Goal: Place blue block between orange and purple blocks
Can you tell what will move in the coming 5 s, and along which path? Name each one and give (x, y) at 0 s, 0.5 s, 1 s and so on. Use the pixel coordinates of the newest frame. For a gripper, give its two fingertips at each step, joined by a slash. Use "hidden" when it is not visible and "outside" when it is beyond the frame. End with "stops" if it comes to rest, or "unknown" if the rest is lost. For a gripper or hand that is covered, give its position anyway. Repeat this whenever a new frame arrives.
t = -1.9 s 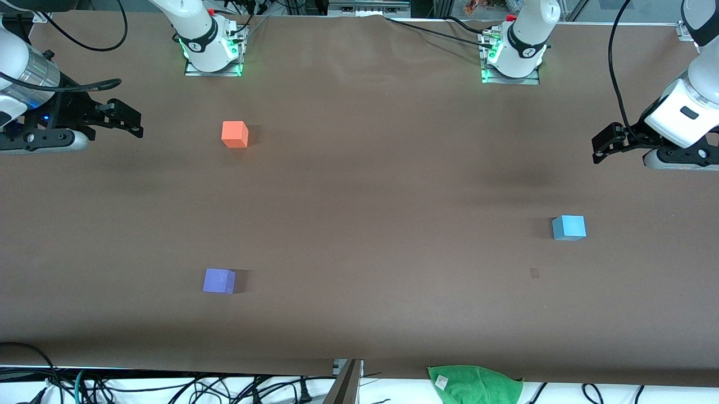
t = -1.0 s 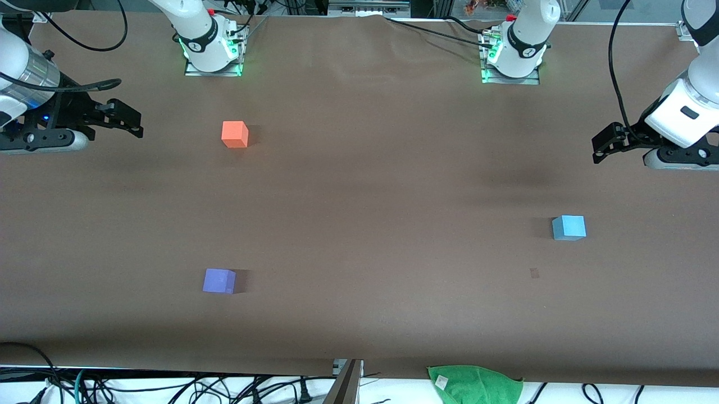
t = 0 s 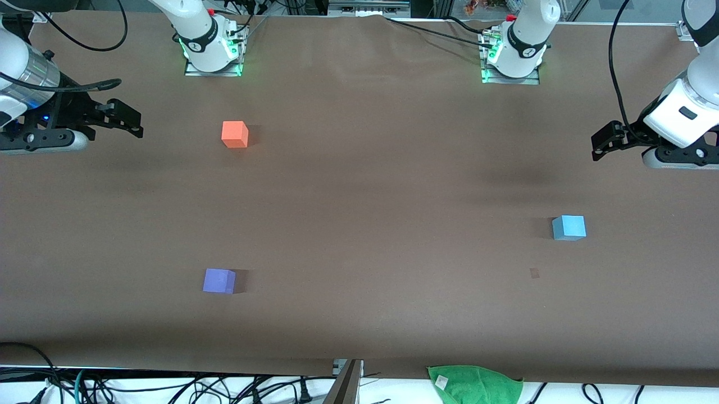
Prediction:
robot's left gripper: (596, 156)/(644, 157) (595, 155)/(643, 156) (582, 187)/(623, 187) (577, 230)/(612, 230) (563, 228)/(595, 230) (559, 223)/(591, 226) (562, 223)/(581, 225) (530, 213)/(551, 219) (438, 191)/(458, 196) (363, 181)/(382, 183) (345, 184)/(366, 185)
robot's right gripper: (97, 136)/(140, 134) (97, 136)/(140, 134) (97, 136)/(140, 134) (96, 136)/(140, 134) (96, 136)/(139, 134) (91, 137)/(134, 135) (88, 138)/(131, 137) (107, 153)/(147, 152) (111, 157)/(151, 156) (117, 157)/(157, 154) (149, 168)/(187, 162)

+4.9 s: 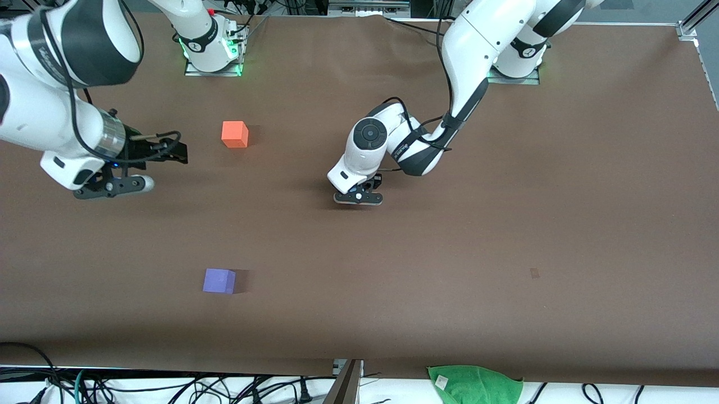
light blue block: hidden hidden (352, 191) (352, 191) (352, 191) (352, 191) (336, 192) (290, 196) (244, 198) (232, 198) (228, 201)
robot's left gripper: (346, 184)/(365, 185) (348, 189)/(379, 189) (421, 186)/(459, 181) (499, 184)/(543, 185) (562, 164)/(610, 170) (582, 159)/(629, 162) (585, 147)/(631, 149) stops
robot's right gripper: (146, 165)/(184, 159) (181, 181)/(216, 178) (240, 188)/(274, 190) (318, 183)/(349, 188) (338, 185)/(367, 188) (338, 186)/(367, 188) (339, 191)/(358, 192) (268, 195)/(289, 195) (219, 194)/(239, 195) (224, 194)/(243, 194) (217, 199)/(235, 199)

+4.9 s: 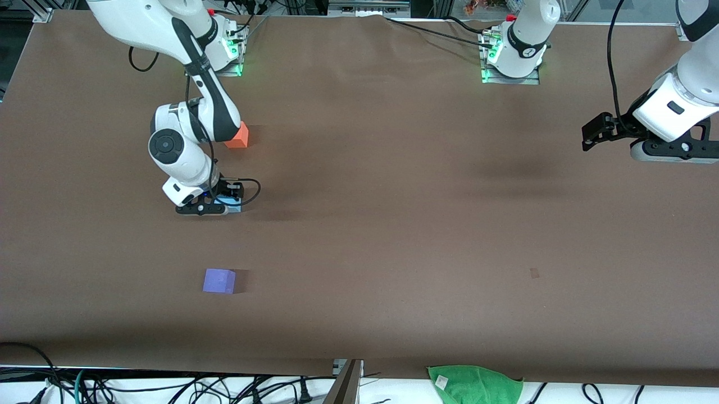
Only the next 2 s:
robot's right gripper: (218, 198)/(237, 198) (216, 199)/(234, 199) (218, 199)/(236, 199) (210, 195)/(240, 196) (178, 157)/(213, 153)

